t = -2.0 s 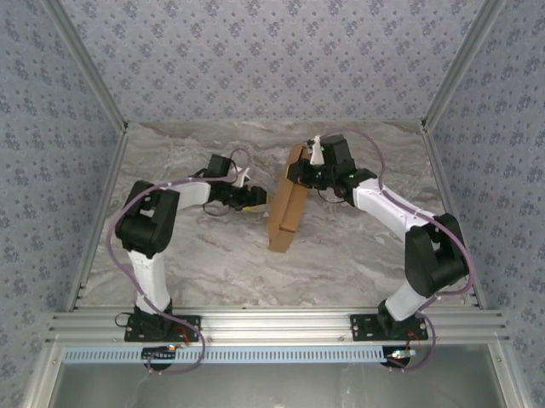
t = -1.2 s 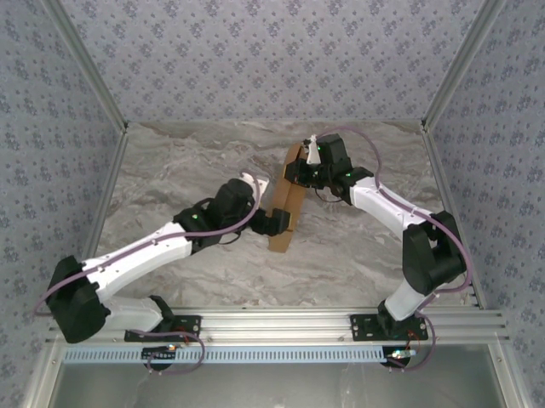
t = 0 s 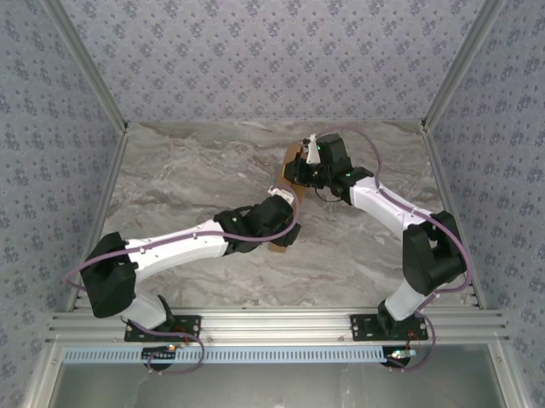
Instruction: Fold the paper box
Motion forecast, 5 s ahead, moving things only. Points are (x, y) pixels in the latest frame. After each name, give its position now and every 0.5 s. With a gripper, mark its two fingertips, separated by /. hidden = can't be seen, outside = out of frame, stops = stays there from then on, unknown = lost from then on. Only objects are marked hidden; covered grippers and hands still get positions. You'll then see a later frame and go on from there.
robot's left gripper: (269, 215)/(292, 226) (274, 215)/(288, 223) (266, 209)/(277, 218) (246, 197)/(254, 207) (245, 198)/(248, 209) (246, 200)/(248, 211) (246, 200)/(248, 211) (246, 197)/(249, 208) (246, 198)/(250, 209) (247, 197)/(250, 208) (243, 185)/(252, 202)
robot's right gripper: (284, 172)/(287, 173) (291, 171)/(300, 173) (309, 167)/(322, 167) (332, 152)/(346, 146) (326, 163)/(337, 153) (326, 165)/(333, 158) (326, 163)/(327, 162) (328, 164)/(328, 164) (328, 165)/(328, 165) stops

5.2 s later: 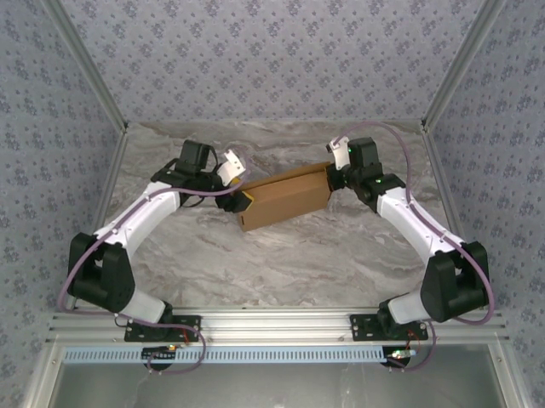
robot's left gripper: (241, 182)/(252, 199) (228, 188)/(239, 195) (233, 195)/(234, 196) (236, 193)/(236, 193) (239, 189)/(239, 189) (240, 192)/(242, 191) (232, 198)/(244, 197) (222, 183)/(241, 182) (228, 180)/(245, 177) (232, 187)/(247, 184) (234, 189)/(249, 186)
robot's right gripper: (330, 169)/(331, 168) (330, 169)/(330, 168) (331, 169)/(331, 168) (332, 168)/(332, 168) (333, 168)/(334, 168) (335, 169)/(335, 169) (335, 170)/(335, 170) (334, 170)/(335, 170) (334, 171)/(335, 170) (333, 176)/(337, 175) (328, 183)/(343, 178)

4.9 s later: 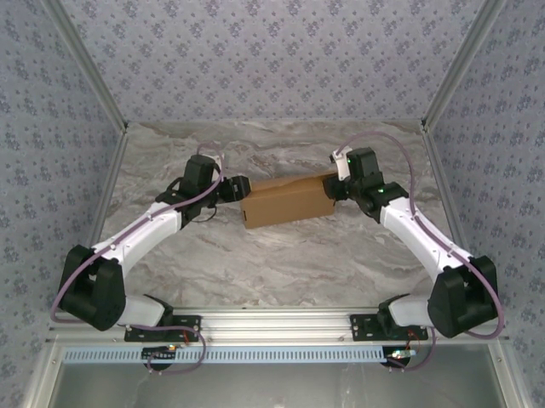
brown cardboard box: (289, 201) (290, 201) (291, 201) (291, 201) (291, 202) (291, 202) (291, 202) (292, 198) (298, 178) (295, 177) (292, 179)
robot's left gripper: (233, 188)/(248, 185) (235, 188)/(249, 186) (234, 190)/(250, 187) (235, 194)/(250, 191) (241, 194)/(250, 191) (240, 194)/(250, 191) (242, 195)/(251, 192) (244, 194)/(251, 191) (247, 175)/(255, 172) (247, 161)/(256, 157) (245, 172)/(255, 168)
robot's right gripper: (328, 182)/(342, 178) (330, 166)/(347, 162) (333, 169)/(346, 171) (335, 179)/(343, 181) (334, 178)/(342, 181) (335, 183)/(345, 187) (336, 186)/(340, 188) (334, 184)/(340, 186) (339, 158)/(343, 160) (337, 153)/(341, 154) (334, 176)/(340, 177)

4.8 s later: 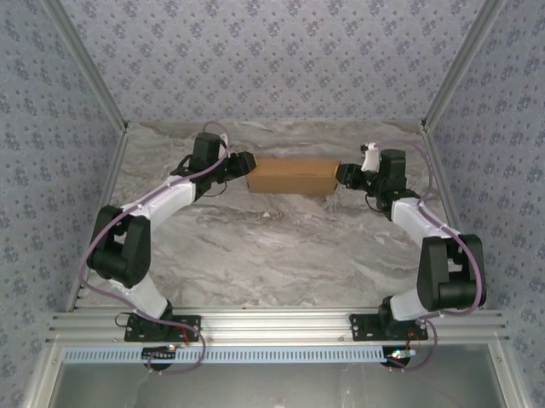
brown cardboard box: (293, 176) (291, 184) (290, 190) stops
robot's left gripper: (246, 166)/(255, 162) (245, 188)/(256, 184) (246, 205)/(257, 201) (240, 205)/(257, 200) (198, 188)/(225, 185) (145, 193)/(175, 182) (153, 198)/(182, 194) stops
robot's right gripper: (335, 169)/(340, 170) (332, 192)/(338, 192) (329, 209)/(335, 209) (333, 202)/(348, 203) (357, 176)/(386, 176) (378, 179)/(412, 184) (372, 195)/(403, 200) (373, 193)/(403, 198) (371, 194)/(401, 199) stops

